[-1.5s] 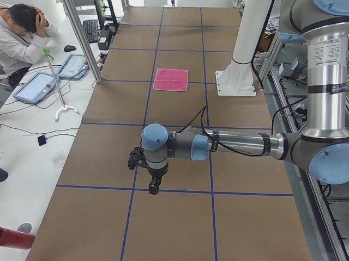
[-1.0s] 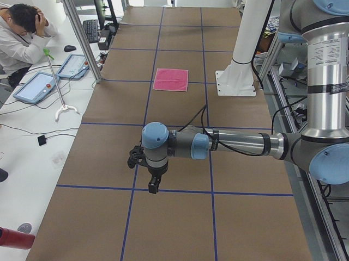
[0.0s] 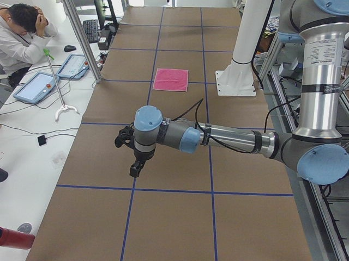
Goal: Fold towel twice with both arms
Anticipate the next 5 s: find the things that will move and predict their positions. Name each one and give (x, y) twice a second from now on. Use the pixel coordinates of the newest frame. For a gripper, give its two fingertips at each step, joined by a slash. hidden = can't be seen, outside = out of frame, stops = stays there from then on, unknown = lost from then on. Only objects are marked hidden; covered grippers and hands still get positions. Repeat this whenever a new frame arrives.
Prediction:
robot's left gripper: (138, 176)/(148, 160) (129, 165)/(141, 150) (135, 145)/(145, 130) (148, 126)/(153, 112) (163, 106)/(164, 92) (175, 93)/(173, 80) (181, 92)/(177, 80) (181, 92)/(178, 82) (182, 93)/(179, 83) stops
robot's right gripper: (169, 4)/outside (167, 3)/outside (165, 7)/(164, 3) (165, 17)/(166, 14) (169, 29)/(172, 26) (171, 37)/(175, 36) (173, 43)/(178, 42) stops

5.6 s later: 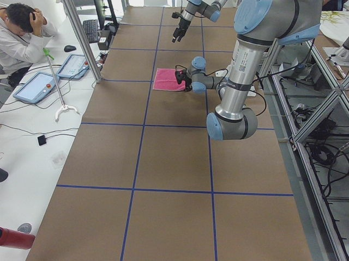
robot's right gripper: (173, 44)/(179, 43) (173, 44)/(178, 43) (173, 44)/(178, 43) (173, 44)/(178, 43) (174, 44)/(178, 43) (174, 44)/(179, 43) (174, 44)/(179, 43) (175, 50)/(179, 49) (175, 60)/(180, 59) (178, 66)/(184, 65) (183, 69)/(188, 68)

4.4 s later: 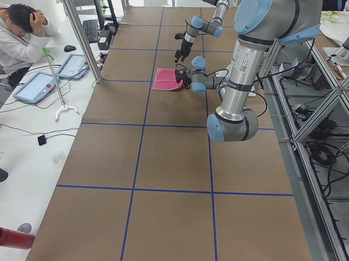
robot's right gripper: (177, 65)/(183, 63) (182, 68)/(187, 67) (185, 70)/(189, 69) (185, 71)/(189, 70) stops

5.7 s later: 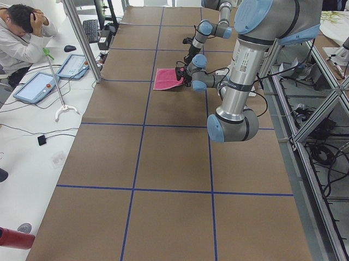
pink and grey towel: (170, 78) (168, 78) (167, 78) (164, 78) (162, 79) stops
robot's left gripper: (183, 83)/(183, 83) (181, 83)/(181, 83) (177, 83)/(177, 83) (172, 79)/(172, 79) (167, 80)/(167, 79) (164, 81)/(164, 81) (161, 83)/(161, 82) (157, 84)/(156, 78) (156, 85)/(154, 75) (160, 90)/(160, 79) (165, 93)/(163, 83)
robot's right gripper: (186, 68)/(186, 68) (183, 66)/(183, 66) (178, 64)/(178, 64) (175, 63)/(175, 63) (171, 63)/(172, 63) (168, 64)/(168, 64) (167, 64)/(167, 64) (159, 65)/(162, 64) (154, 61)/(162, 59) (154, 53)/(159, 49) (153, 45)/(157, 41)

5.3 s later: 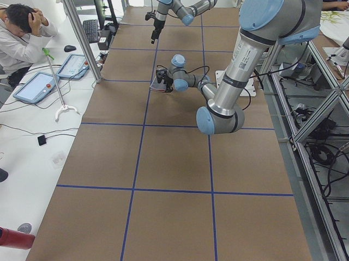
pink and grey towel: (161, 80) (161, 80) (161, 80) (161, 80) (161, 80) (158, 86) (154, 94) (153, 99) (152, 105) (155, 102) (159, 98)
robot's left gripper: (166, 92)/(165, 84) (165, 91)/(163, 85) (165, 93)/(163, 86) (165, 93)/(162, 87) (164, 92)/(163, 89) (161, 91)/(161, 91) (154, 100)/(154, 100) (149, 114)/(149, 114) (151, 107)/(151, 107) (158, 94)/(158, 94) (163, 88)/(163, 88)
robot's right gripper: (153, 45)/(157, 40) (153, 44)/(157, 40) (153, 44)/(157, 40) (153, 44)/(157, 40) (153, 44)/(157, 40) (154, 44)/(158, 39) (154, 40)/(157, 34) (155, 32)/(157, 26) stops

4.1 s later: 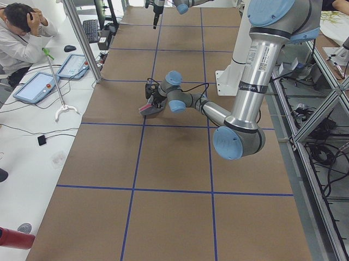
pink and grey towel: (152, 105) (156, 101) (159, 97) stops
robot's left gripper: (152, 106)/(152, 105) (159, 92)/(159, 92) (164, 88)/(164, 88) (164, 90)/(164, 84) (159, 93)/(161, 83) (147, 107)/(154, 98) (139, 138)/(149, 126) (155, 174)/(163, 158) (164, 181)/(170, 163) (166, 183)/(171, 164) (166, 185)/(171, 166)
robot's right gripper: (155, 30)/(157, 25) (155, 30)/(157, 24) (155, 29)/(157, 24) (155, 29)/(157, 24) (155, 24)/(157, 19) (162, 11)/(162, 5) (172, 3)/outside stops

